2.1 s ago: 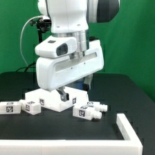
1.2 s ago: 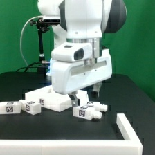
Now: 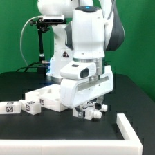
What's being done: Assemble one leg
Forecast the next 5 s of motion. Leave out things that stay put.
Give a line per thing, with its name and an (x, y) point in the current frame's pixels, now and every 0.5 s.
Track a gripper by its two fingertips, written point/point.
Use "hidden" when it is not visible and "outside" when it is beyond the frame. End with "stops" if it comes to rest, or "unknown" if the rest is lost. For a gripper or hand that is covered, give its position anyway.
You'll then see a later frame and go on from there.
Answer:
white table leg: (86, 112) (86, 112) (86, 112) (85, 113) (90, 105) (99, 90) (101, 89) (103, 93) (106, 100) stops
gripper: (82, 116)/(96, 109) (85, 119)/(99, 111) (85, 119)/(98, 112) (88, 118)/(95, 114) (91, 112)/(97, 109) (106, 91)/(112, 89) (106, 91)/(111, 89) (108, 97)/(113, 95) (111, 103)/(116, 101) (104, 97)/(115, 92) (86, 89)/(99, 84)

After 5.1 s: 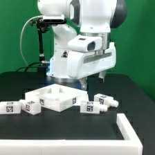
white square tabletop: (57, 97) (57, 97) (57, 97) (57, 97) (57, 97) (57, 97) (57, 97) (57, 97) (60, 92) (64, 84) (72, 83)
gripper: (86, 89)/(99, 84) (68, 91)/(80, 85) (47, 99)/(59, 92) (44, 101)/(55, 94) (42, 103)/(53, 96) (43, 103)/(54, 97) (46, 105)/(57, 98) (47, 107)/(56, 101) (50, 103)/(51, 103) (56, 87)/(57, 87) (56, 91)/(58, 91)

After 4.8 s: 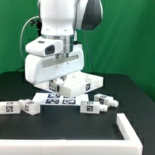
white square tabletop: (69, 83) (77, 83) (84, 86) (87, 97) (89, 108) (90, 118) (92, 127) (93, 127) stops
gripper: (56, 91)/(58, 90) (57, 90)/(58, 89) (59, 93)/(61, 93) (59, 105)/(61, 104) (57, 119)/(59, 119) (57, 125)/(59, 125) (58, 135)/(60, 135) (60, 136)/(62, 135) (60, 136)/(62, 135) (50, 130)/(73, 129) (46, 115)/(72, 112)

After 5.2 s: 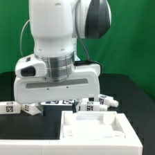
gripper: (46, 115)/(72, 113) (36, 109)/(59, 104) (37, 110)/(59, 103) (35, 113)/(55, 106) (33, 113)/(52, 106) (26, 113)/(45, 105) (27, 114)/(46, 106) (27, 114)/(46, 107) (28, 114)/(45, 107) (29, 115)/(46, 107) (27, 113)/(44, 106)

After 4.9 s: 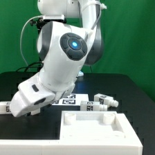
white table leg: (30, 107) (30, 107) (30, 107) (31, 107) (34, 103) (39, 92) (49, 84) (66, 79) (74, 80) (84, 78) (87, 86)
gripper: (28, 114)/(45, 107) (29, 115)/(45, 107) (25, 114)/(42, 106) (30, 112)/(38, 109) (36, 107)/(43, 104) (44, 85)/(53, 83) (57, 79)/(66, 77) (64, 75)/(74, 73) (70, 75)/(80, 74) (82, 73)/(93, 71) (82, 84)/(93, 82)

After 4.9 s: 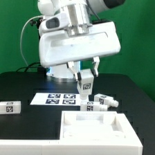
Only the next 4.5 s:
white table leg: (85, 84) (95, 93) (76, 105) (92, 100) (107, 98) (119, 105) (119, 111) (119, 115) (118, 117) (117, 118)
gripper: (80, 79)/(91, 77) (89, 89)/(101, 86) (70, 96)/(82, 97) (96, 98)/(107, 96) (100, 89)/(111, 87) (114, 100)/(126, 97) (116, 108)/(127, 105) (113, 111)/(124, 108) (111, 114)/(123, 111) (111, 112)/(123, 109)

